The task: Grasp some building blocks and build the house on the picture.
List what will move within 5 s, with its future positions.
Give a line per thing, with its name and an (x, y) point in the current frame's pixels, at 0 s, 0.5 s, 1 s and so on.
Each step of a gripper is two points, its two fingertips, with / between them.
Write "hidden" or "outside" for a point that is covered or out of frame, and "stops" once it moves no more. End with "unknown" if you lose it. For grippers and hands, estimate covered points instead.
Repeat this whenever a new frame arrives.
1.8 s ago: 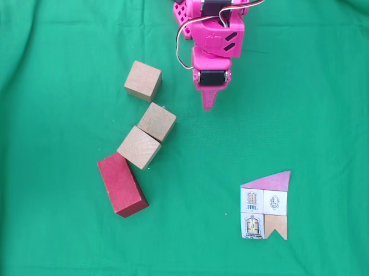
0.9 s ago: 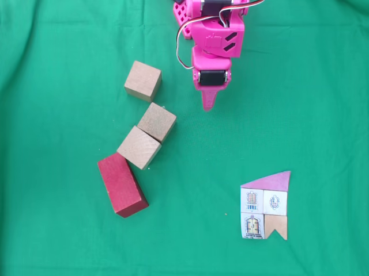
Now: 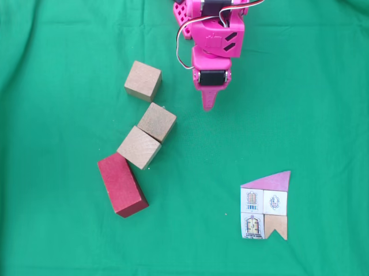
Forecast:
pink gripper: (206, 108)/(207, 110) (207, 108)/(208, 111) (183, 100)/(186, 103) (159, 93)/(164, 96) (134, 85)/(142, 89) (137, 86)/(145, 89) (144, 82)/(151, 85) (153, 70)/(160, 72) (148, 75)/(155, 78) (144, 82)/(151, 85) (135, 73)/(161, 88)

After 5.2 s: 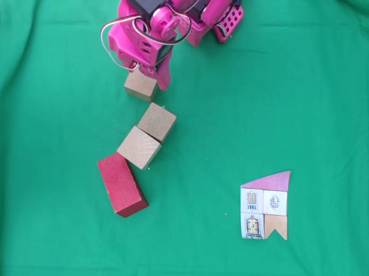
pink gripper: (132, 70)/(164, 89) (127, 71)/(164, 93) (120, 65)/(158, 84) (116, 62)/(153, 80) (117, 68)/(155, 84) (123, 72)/(160, 89) (127, 72)/(167, 83) (132, 74)/(170, 84) (129, 77)/(163, 91) (126, 78)/(158, 92) (120, 80)/(153, 93)

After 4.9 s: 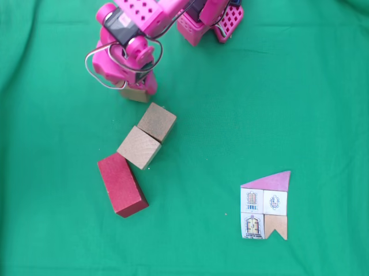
wooden cube: (136, 83) (138, 79) (158, 62) (165, 67) (165, 83) (163, 99) (157, 110) (154, 117) (154, 124) stops
pink gripper: (120, 81)/(153, 94) (121, 78)/(156, 89) (140, 58)/(176, 71) (147, 61)/(181, 78) (147, 76)/(180, 96) (144, 92)/(176, 112) (138, 104)/(169, 124) (135, 110)/(165, 133) (136, 116)/(168, 138) stops

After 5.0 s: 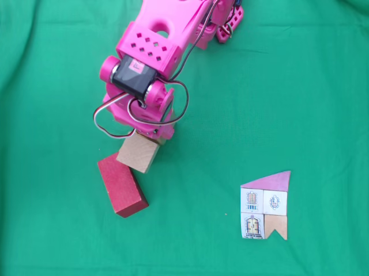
pink gripper: (137, 117)/(170, 138) (137, 117)/(170, 138) (137, 117)/(170, 138) (135, 117)/(175, 140) (128, 120)/(173, 144) (105, 142)/(152, 166) (80, 174)/(128, 193) (71, 186)/(121, 196) (70, 197)/(121, 198) (80, 204)/(129, 196) (85, 205)/(133, 196)

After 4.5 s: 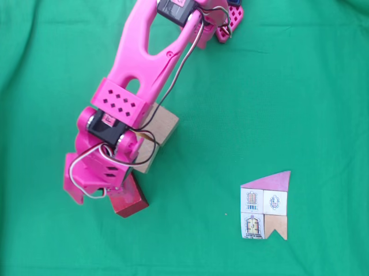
wooden cube: (157, 124) (157, 124) (157, 124) (157, 124) (160, 121) (163, 118) stops
pale wooden cube: (138, 152) (138, 152) (138, 152) (138, 152) (141, 148) (143, 144) stops
red rectangular block: (123, 185) (123, 185) (123, 185) (123, 185) (123, 185) (123, 185) (121, 186) (120, 187) (118, 188) (112, 193) (107, 199)
pink gripper: (80, 204)/(129, 196) (85, 205)/(133, 196) (89, 206)/(136, 195) (94, 207)/(140, 195) (99, 200)/(144, 190) (101, 200)/(145, 189) (101, 200)/(143, 191) (101, 200)/(141, 192) (100, 200)/(139, 193) (95, 205)/(133, 197) (90, 210)/(129, 203)

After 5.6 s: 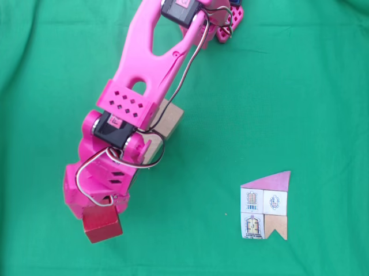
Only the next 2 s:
red rectangular block: (100, 210) (93, 220) (107, 197) (135, 168) (152, 151)
pink gripper: (80, 219)/(122, 211) (70, 221)/(115, 224) (83, 191)/(127, 203) (111, 165)/(155, 175) (128, 150)/(172, 158)

